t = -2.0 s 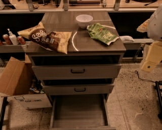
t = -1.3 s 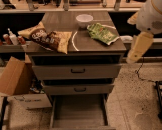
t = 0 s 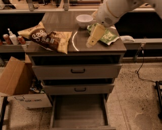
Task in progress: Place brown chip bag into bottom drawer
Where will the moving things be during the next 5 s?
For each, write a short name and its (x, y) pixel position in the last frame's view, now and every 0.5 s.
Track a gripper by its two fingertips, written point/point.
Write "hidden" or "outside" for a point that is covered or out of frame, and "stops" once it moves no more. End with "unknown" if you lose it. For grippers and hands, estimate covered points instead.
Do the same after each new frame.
brown chip bag: (46, 39) (46, 39) (46, 39) (46, 39) (46, 38) (46, 37) (43, 38) (47, 37) (50, 37) (50, 55) (50, 73)
robot gripper: (88, 46)/(92, 16) (75, 45)/(79, 17) (64, 44)/(68, 19) (59, 45)/(62, 21) (55, 45)/(58, 25) (52, 45)/(54, 29) (49, 44)/(52, 30) (54, 41)/(57, 31) (59, 38)/(62, 31) (59, 55)/(61, 48) (59, 72)/(61, 66)

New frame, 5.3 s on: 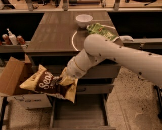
brown chip bag: (50, 84) (51, 86) (56, 93) (63, 102) (67, 107) (71, 110) (75, 113) (77, 113) (83, 113) (84, 112) (84, 112)
robot gripper: (59, 83)/(60, 77) (59, 86)/(61, 80) (63, 93)/(64, 87) (68, 102)/(69, 96) (72, 106)/(73, 101) (76, 110)/(77, 105) (79, 114)/(81, 109) (81, 114)/(83, 109) (86, 114)/(87, 110) (87, 113)/(89, 109) (89, 116)/(93, 106)

